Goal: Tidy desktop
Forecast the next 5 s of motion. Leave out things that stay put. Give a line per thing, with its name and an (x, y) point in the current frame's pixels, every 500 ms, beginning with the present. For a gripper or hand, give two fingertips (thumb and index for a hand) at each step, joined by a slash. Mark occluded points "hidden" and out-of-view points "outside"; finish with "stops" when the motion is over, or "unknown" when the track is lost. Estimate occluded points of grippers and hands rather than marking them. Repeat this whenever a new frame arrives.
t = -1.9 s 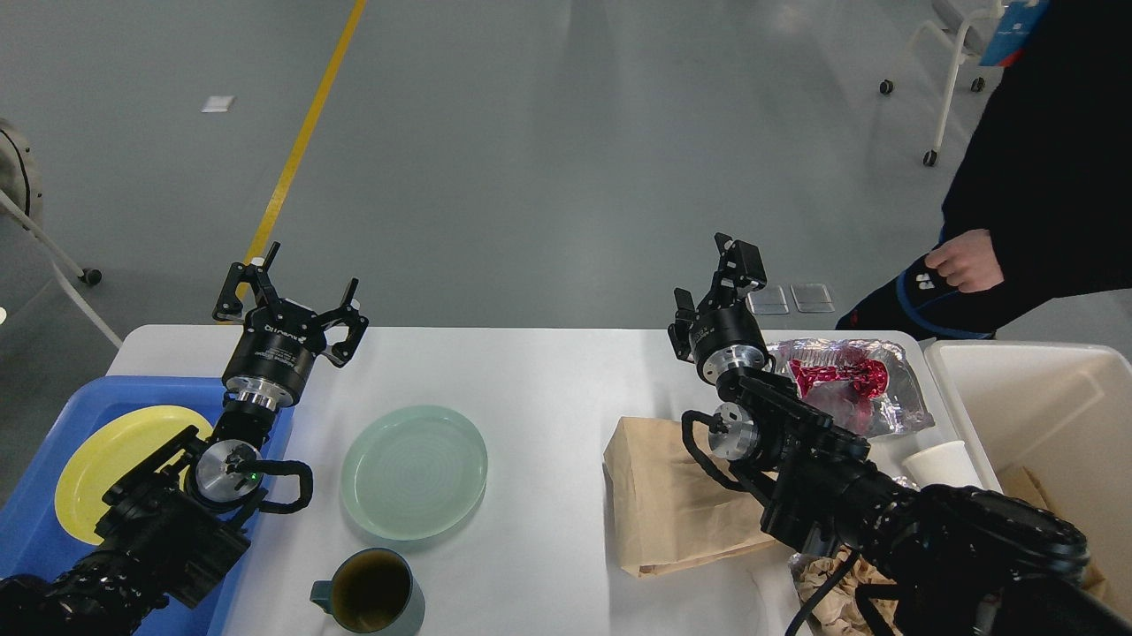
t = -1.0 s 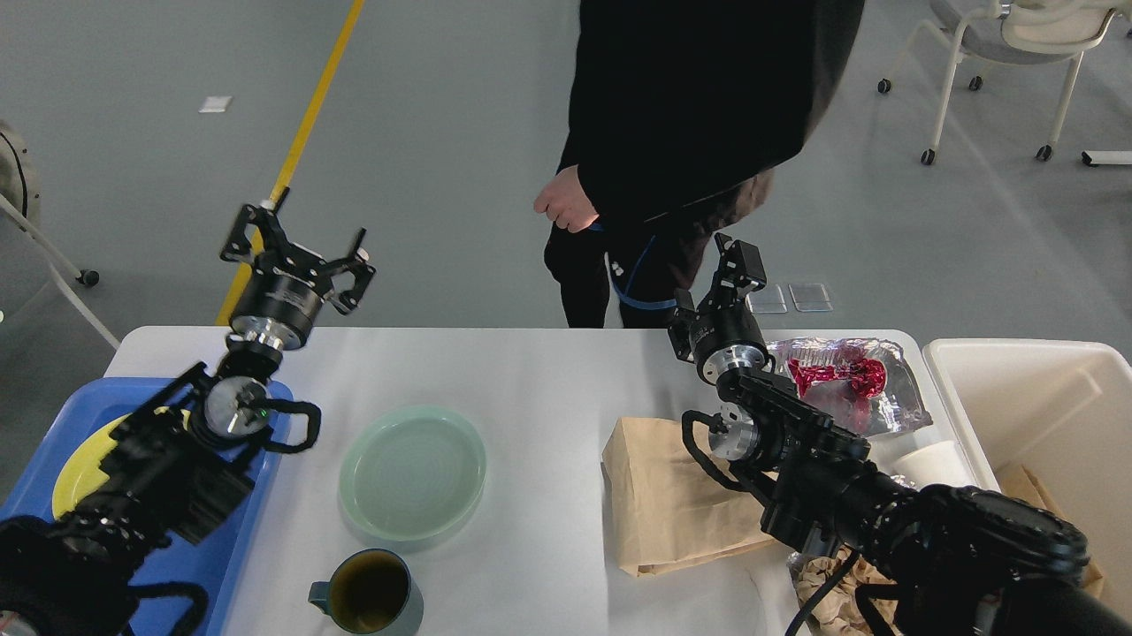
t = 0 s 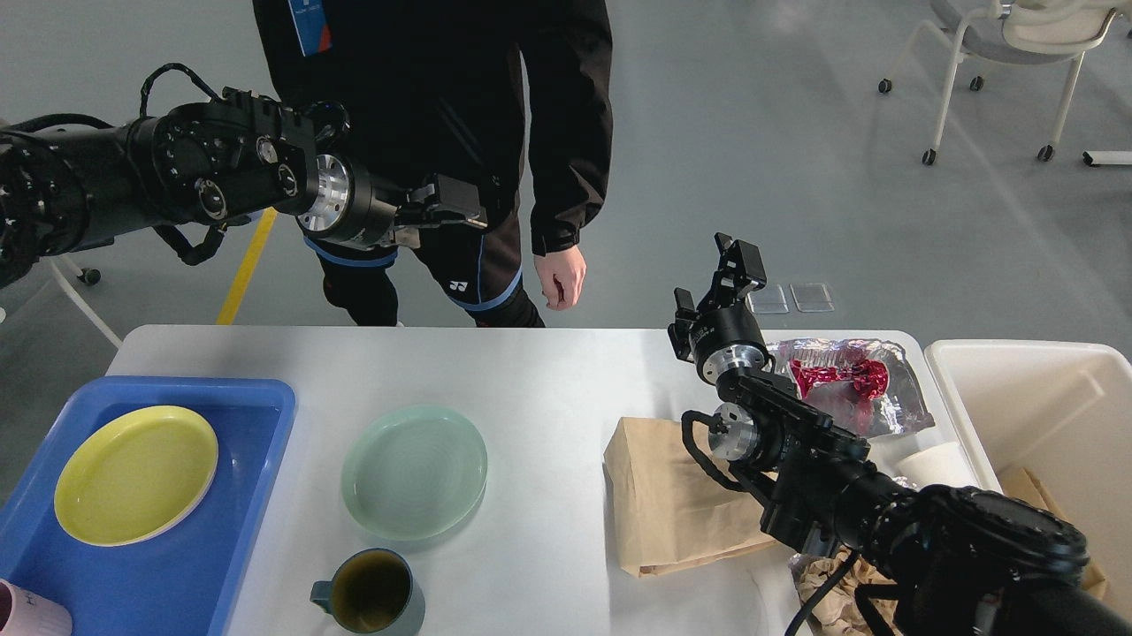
teal mug: (373, 595) (373, 595) (373, 595) (373, 595) (373, 595) (367, 587) (336, 542) (301, 490) (229, 480) (173, 531) (157, 577)
robot's left gripper: (483, 204)/(423, 226) (457, 277)/(381, 284) (408, 428)/(333, 406) (323, 547)/(260, 514) (358, 564)/(297, 538) (351, 558)/(344, 556) (332, 569)/(332, 569) (263, 460)/(263, 460) (207, 240)/(207, 240) (123, 490)/(123, 490) (124, 579)/(124, 579)

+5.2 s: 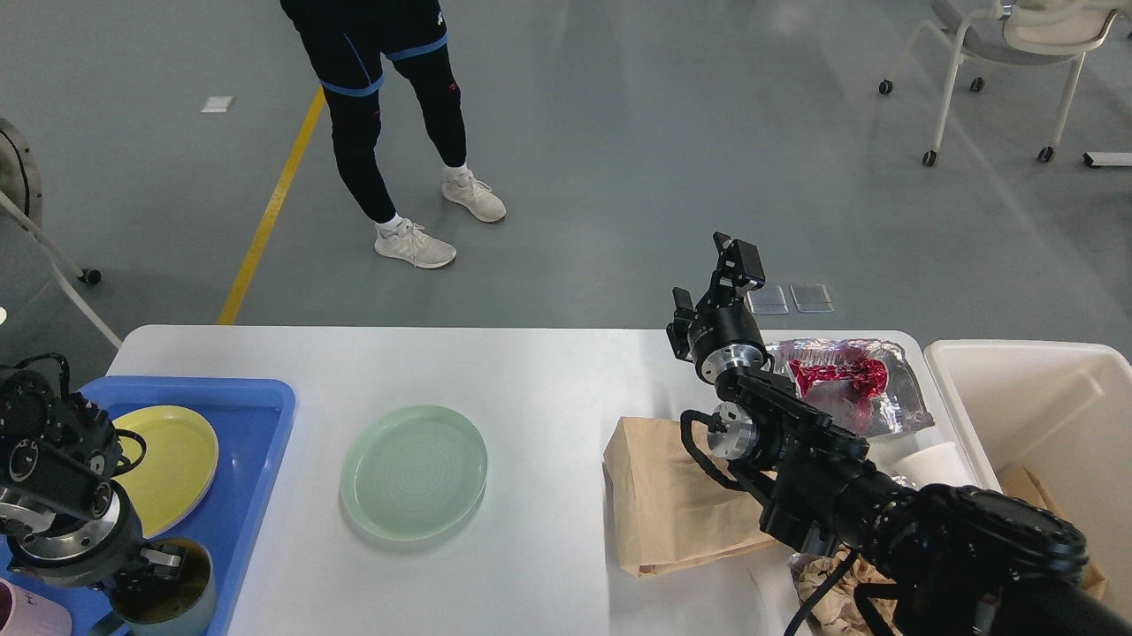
teal mug: (159, 592) (147, 600) (135, 608) stops
robot's left gripper: (119, 586)/(119, 586) (138, 598)/(77, 593) (144, 535)/(42, 529) (238, 326)/(144, 308) (259, 325)/(168, 303) (258, 339)/(167, 317) (247, 463)/(157, 442) (351, 509)/(275, 502) (360, 507)/(302, 513) (349, 499)/(306, 510) (339, 502)/(326, 505)

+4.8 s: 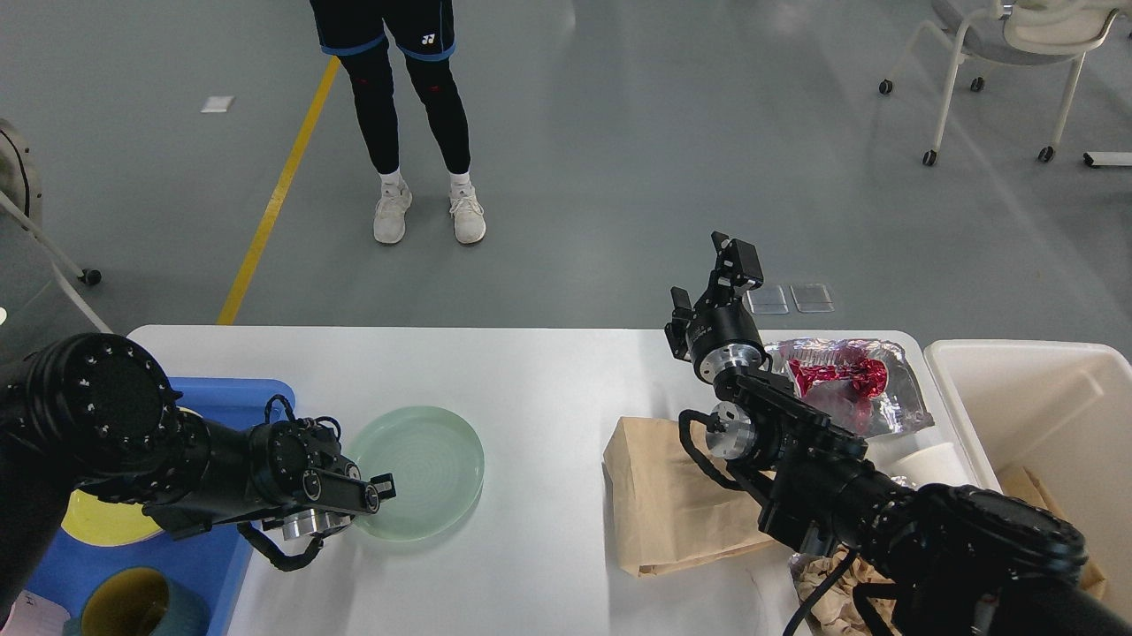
pale green plate: (410, 473) (394, 429) (377, 385) (327, 316) (208, 385) (143, 440) (128, 470) (136, 471) stops
robot's left gripper: (340, 501)/(317, 507) (336, 503)/(336, 503) (312, 428)/(312, 428) (209, 268)/(209, 268) (106, 387)/(106, 387) (35, 464)/(35, 464) (59, 457)/outside (122, 414)/(34, 462) (381, 271)/(338, 331) (318, 182)/(370, 237) (285, 193)/(348, 236)

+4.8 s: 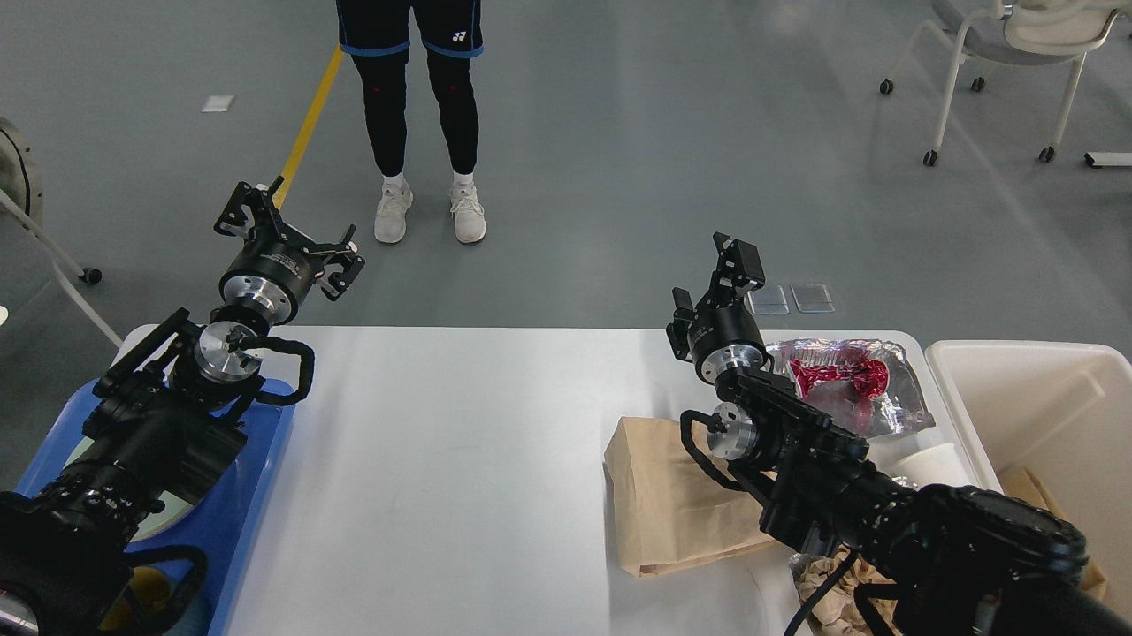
human hand on the right: outside outside outside (445, 93)/(453, 104) (460, 104)/(468, 114) (554, 97)/(562, 103) outside (598, 39)/(605, 48) (675, 36)/(683, 45) (802, 20)/(808, 29) (871, 48)/(877, 57)
robot's left gripper: (289, 185)/(352, 230) (327, 242)/(387, 283) (305, 247)/(375, 278) stops
robot's right gripper: (719, 233)/(683, 284) (719, 233)/(682, 284) (719, 233)/(683, 284) (719, 214)/(681, 265) (846, 41)/(836, 107) (651, 96)/(687, 155) (696, 384)/(783, 367) (639, 443)/(716, 462) (610, 459)/(677, 480) (639, 496)/(645, 498) (628, 498)/(628, 498)

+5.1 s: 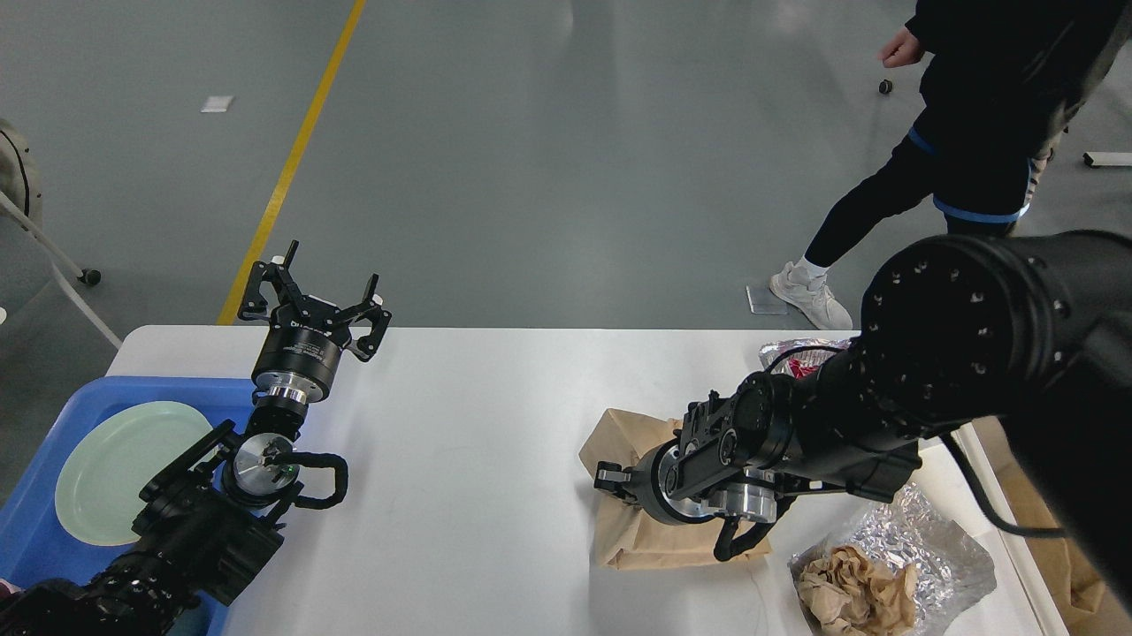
brown paper bag: (676, 491) (656, 380) (809, 412) (963, 445) (1047, 531) stops
foil tray with red wrapper: (847, 390) (847, 390) (847, 390) (847, 390) (847, 390) (847, 390) (847, 390) (846, 390) (842, 389) (813, 378) (709, 353)
robot's right gripper: (628, 492)/(628, 492) (636, 378)/(636, 378) (986, 322)/(986, 322) (1038, 415)/(1121, 440) (1045, 367)/(1125, 396) (814, 298)/(891, 330) (735, 397)/(814, 408) (803, 402)/(852, 458) (818, 429)/(821, 439) (809, 427)/(809, 427) (778, 390)/(778, 390)

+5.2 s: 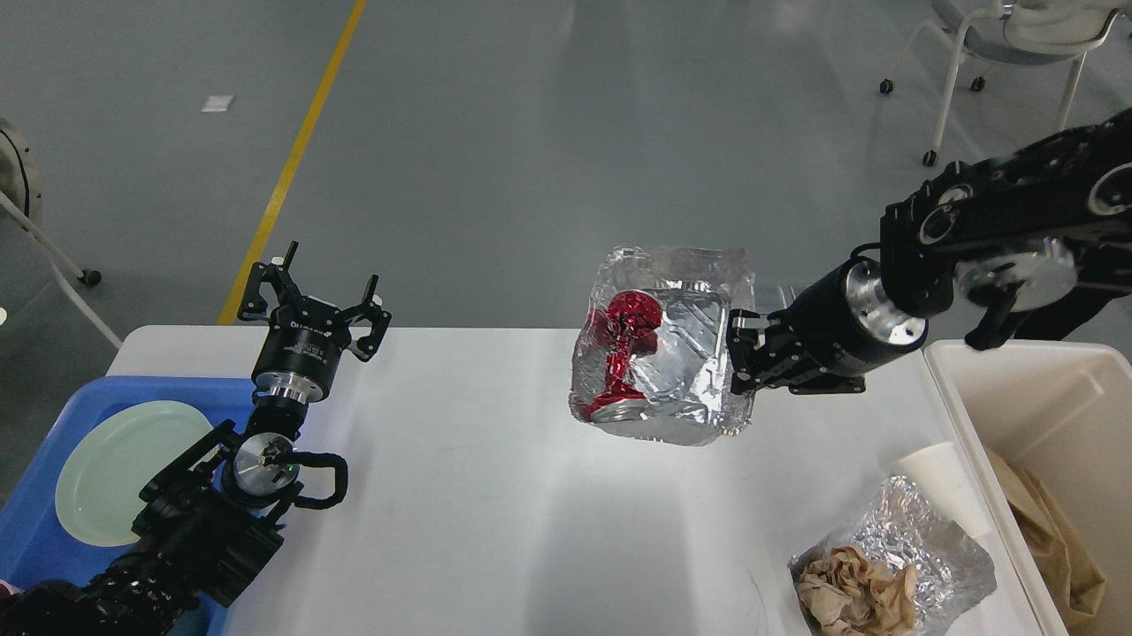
brown paper bag: (1047, 535) (1047, 535) (1047, 535) (1058, 565) (1058, 565) (1058, 565) (1058, 565) hidden hidden hidden (1058, 565)
foil tray with red wrapper: (663, 345) (758, 329) (1052, 344) (1044, 523) stops
foil sheet with crumpled brown paper: (893, 567) (893, 567) (893, 567) (893, 567) (893, 567) (893, 567) (892, 567) (889, 566) (888, 570) (839, 567) (754, 461)
robot's right gripper: (738, 381)/(738, 381) (828, 361)/(828, 361) (1120, 407)/(1120, 407) (1099, 471)/outside (1014, 278)/(1068, 331) (790, 401)/(879, 421) (928, 534)/(1018, 580) (929, 578)/(979, 634) (957, 622)/(957, 622) (924, 595)/(924, 595) (812, 365)/(812, 365)

